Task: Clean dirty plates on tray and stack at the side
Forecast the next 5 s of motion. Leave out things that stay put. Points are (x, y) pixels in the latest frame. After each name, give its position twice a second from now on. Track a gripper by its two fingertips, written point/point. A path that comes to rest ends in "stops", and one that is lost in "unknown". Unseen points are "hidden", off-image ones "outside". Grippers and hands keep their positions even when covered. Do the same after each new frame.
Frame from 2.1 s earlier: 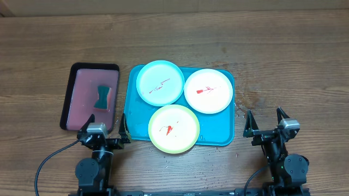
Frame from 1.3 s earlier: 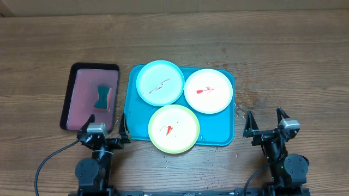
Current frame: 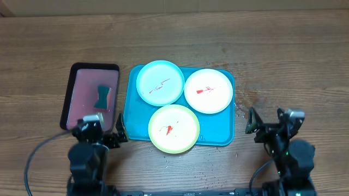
green and pink sponge: (103, 97) (103, 97) (103, 97) (103, 97) (103, 97) (104, 97) (104, 97) (103, 96) (93, 93) (90, 88) (90, 84)
robot's left gripper: (92, 117)/(121, 115) (90, 109)/(119, 105) (89, 103)/(118, 98) (82, 103)/(106, 96) (91, 97)/(108, 95) (97, 94)/(107, 93) (104, 96)/(104, 96) (100, 90)/(100, 90) (90, 91)/(91, 91) (87, 84)/(88, 84) (89, 82)/(89, 82)
robot's right gripper: (251, 108)/(277, 110) (246, 94)/(273, 98) (226, 92)/(249, 93) (200, 121)/(217, 118) (198, 124)/(213, 121) (199, 124)/(212, 122) (200, 124)/(211, 122) (200, 124)/(211, 122) (197, 130)/(208, 127) (197, 130)/(207, 127) (195, 133)/(205, 129)

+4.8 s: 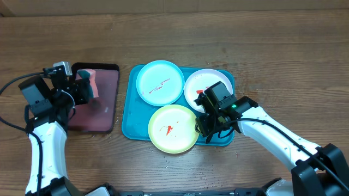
green and pink sponge: (89, 83) (91, 84) (92, 85) (92, 86) (95, 91) (124, 97) (179, 113) (177, 120) (175, 126) (174, 124) (173, 120)
robot's left gripper: (88, 81)/(88, 81) (90, 82)/(90, 82) (91, 83)/(91, 83) (91, 84)/(91, 84) (94, 90)/(94, 90) (125, 94)/(125, 94) (177, 109)/(177, 109) (182, 119)/(182, 119) (168, 117)/(168, 117) (179, 124)/(179, 124) (164, 121)/(164, 121)

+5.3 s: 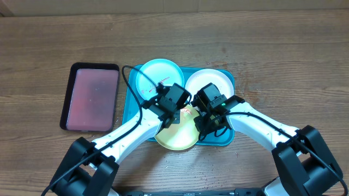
green and pink sponge: (172, 118) (178, 120) (177, 123) (173, 118) (146, 106) (120, 99) (106, 96) (108, 96) (109, 98) stops
yellow-green plate: (177, 126) (176, 128) (177, 128) (177, 128) (177, 134) (180, 123) (185, 99) (182, 91) (181, 85) (180, 82) (180, 81)
robot's left gripper: (164, 111)/(164, 111) (178, 111)/(178, 111) (178, 116)/(179, 116) (168, 113)/(168, 113) (145, 97)/(145, 97) (114, 93)/(114, 93) (105, 90)/(105, 90) (109, 91)/(110, 91) (99, 98)/(115, 97) (110, 102)/(111, 102) (100, 102)/(117, 100)
robot's right gripper: (200, 129)/(203, 128) (200, 129)/(203, 128) (201, 130)/(204, 129) (201, 130)/(205, 128) (199, 128)/(200, 128) (197, 108)/(197, 108) (208, 89)/(208, 89) (203, 85)/(203, 85) (202, 80)/(202, 80) stops

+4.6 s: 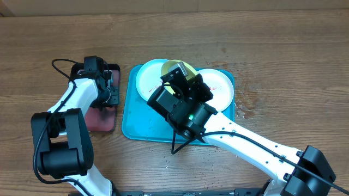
yellow-green plate: (180, 82) (180, 81) (179, 80) (178, 78) (177, 76) (173, 76) (227, 67) (260, 69) (261, 82) (260, 86) (260, 86)
robot's left gripper: (110, 102)/(111, 102) (101, 105)/(116, 103) (108, 108)/(111, 108) (101, 104)/(115, 102) (98, 98)/(116, 95) stops
robot's right gripper: (202, 78)/(202, 78) (202, 78)/(202, 78) (201, 77)/(201, 77) (201, 77)/(201, 77) (198, 74)/(198, 74) (197, 75)/(197, 75) (244, 67)/(244, 67) (284, 93)/(284, 93) (279, 94)/(281, 97) (242, 81)/(254, 86) (202, 67)/(215, 65)

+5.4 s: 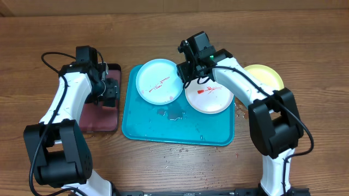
green and pink sponge: (110, 98) (110, 98) (110, 98) (110, 98) (110, 100) (109, 100) (102, 93) (93, 84) (94, 81) (96, 82) (103, 89)
light blue plate: (160, 82) (157, 88) (155, 94) (153, 99) stops
robot's left gripper: (99, 98)/(117, 95) (99, 98)/(117, 95) (99, 97)/(117, 94) (102, 95)/(117, 93) (111, 99)/(111, 99) (111, 99)/(111, 99) (99, 91)/(99, 91) (92, 86)/(92, 86) (94, 83)/(94, 83) (94, 82)/(94, 82) (104, 92)/(104, 92)
robot's right gripper: (180, 74)/(192, 70) (181, 79)/(188, 77) (178, 88)/(178, 88) (175, 91)/(177, 91) (175, 92)/(177, 91) (174, 92)/(179, 92) (176, 94)/(177, 93) stops

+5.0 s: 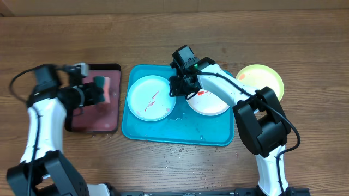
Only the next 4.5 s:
green and pink sponge: (103, 89) (149, 89) (153, 95) (147, 96) (151, 103) (146, 100) (142, 100) (143, 105) (144, 101) (150, 93)
robot's left gripper: (104, 92)/(104, 92) (150, 89)/(150, 89) (156, 99)/(156, 99) (146, 95)/(146, 95) (153, 100)/(153, 100) (141, 105)/(142, 105) (150, 92)/(151, 92) (151, 100)/(151, 100) (138, 106)/(138, 106) (153, 88)/(153, 88)

